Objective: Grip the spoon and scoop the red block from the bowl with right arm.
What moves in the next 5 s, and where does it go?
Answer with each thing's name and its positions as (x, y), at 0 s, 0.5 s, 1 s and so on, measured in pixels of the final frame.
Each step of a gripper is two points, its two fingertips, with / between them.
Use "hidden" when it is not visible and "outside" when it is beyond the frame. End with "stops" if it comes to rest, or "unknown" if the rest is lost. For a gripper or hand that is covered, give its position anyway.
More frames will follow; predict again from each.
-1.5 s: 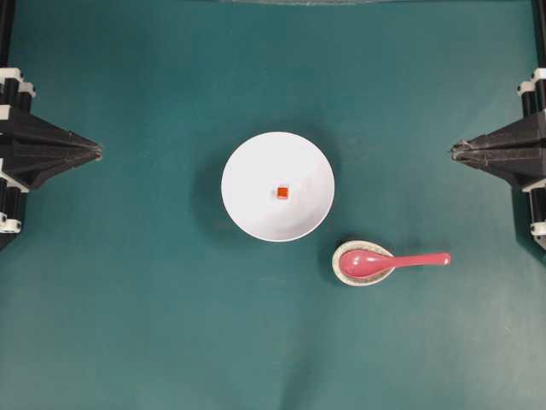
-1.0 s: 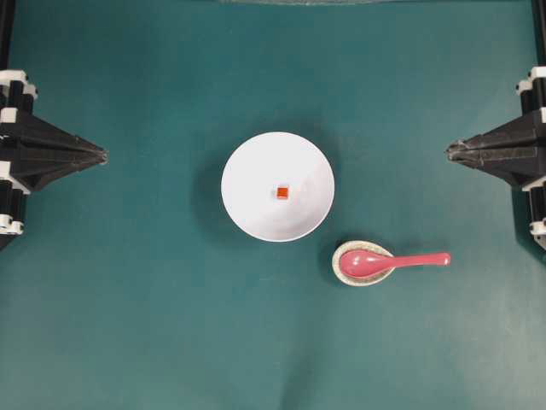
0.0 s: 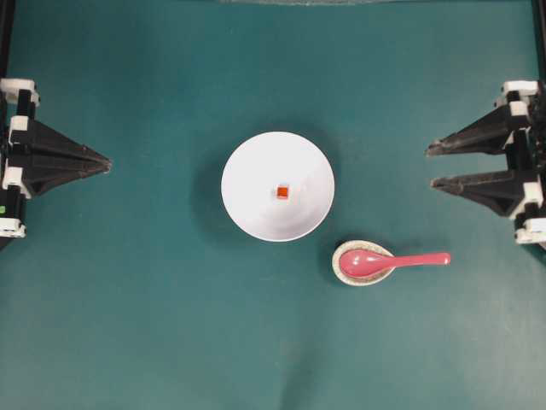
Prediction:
robot's right gripper: (440, 197)/(433, 138) (414, 258)/(403, 206) (413, 274)/(404, 227) (413, 276)/(406, 231) (413, 279)/(407, 234) (412, 279)/(407, 235) (415, 277)/(410, 236) (416, 278)/(410, 237) (416, 277)/(410, 239) (415, 272)/(410, 243) (414, 272)/(409, 242)

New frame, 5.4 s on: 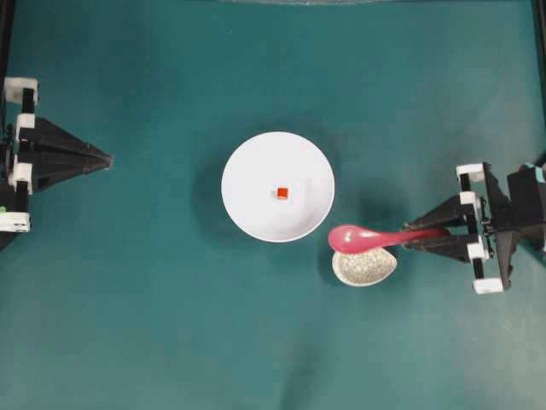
pink-red soup spoon: (384, 238) (385, 194) (375, 178) (338, 175) (325, 179) (319, 184) (303, 187) (282, 180) (273, 176) stops
small red block: (282, 193) (282, 193) (282, 193) (282, 193) (282, 193) (282, 193) (268, 190) (248, 182) (240, 178) (237, 177) (243, 179)
robot's right gripper: (412, 252)/(408, 220) (410, 208)/(408, 173) (408, 185)/(405, 150) (361, 181)/(363, 149) (341, 180)/(342, 150) (333, 183)/(334, 154) (312, 190)/(312, 161) (287, 181)/(289, 151) (282, 179)/(284, 149) (281, 178)/(283, 148) (276, 178)/(278, 148)

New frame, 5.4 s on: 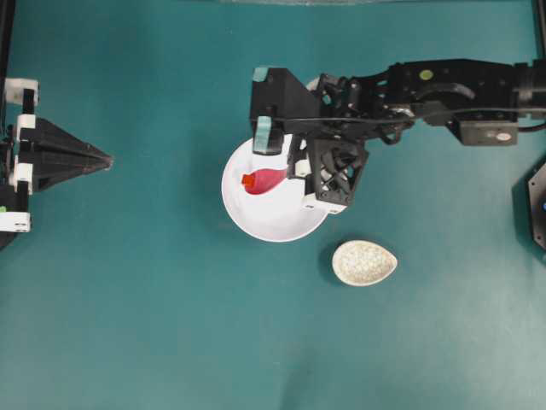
pink-red soup spoon: (280, 175) (286, 170) (315, 181) (320, 188) (314, 191) (300, 186) (283, 176) (276, 173) (275, 178) (268, 173) (273, 158)
small red block: (248, 180) (276, 191) (280, 193) (279, 192) (277, 191) (266, 185) (251, 177) (245, 175) (241, 178) (231, 171) (235, 153)
robot's right gripper: (290, 180)/(293, 150) (302, 177)/(305, 146) (334, 190)/(339, 161) (327, 196)/(332, 167) (327, 197)/(331, 169) (311, 193)/(316, 165) (288, 179)/(294, 150) (284, 178)/(291, 150) (286, 185)/(292, 156) (281, 183)/(286, 153) (296, 168)/(301, 136)

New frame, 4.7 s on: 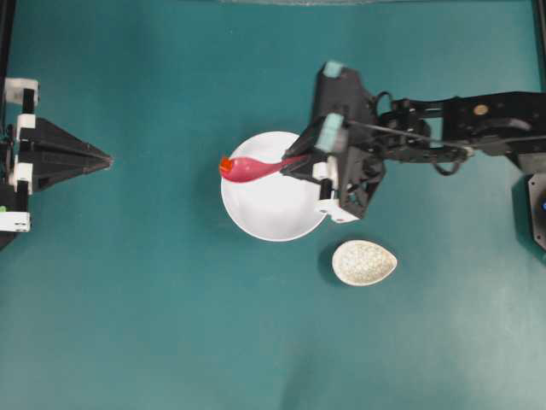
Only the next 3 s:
pink-red soup spoon: (264, 168) (281, 150) (294, 159) (316, 159) (318, 168) (317, 161) (315, 157)
small red block: (226, 165) (242, 144) (249, 155) (280, 157) (286, 168) (288, 160) (287, 156)
robot's right gripper: (285, 179)/(290, 148) (305, 165)/(309, 132) (318, 175)/(320, 139) (348, 176)/(348, 138) (345, 185)/(346, 149) (342, 171)/(345, 138) (340, 172)/(343, 138)

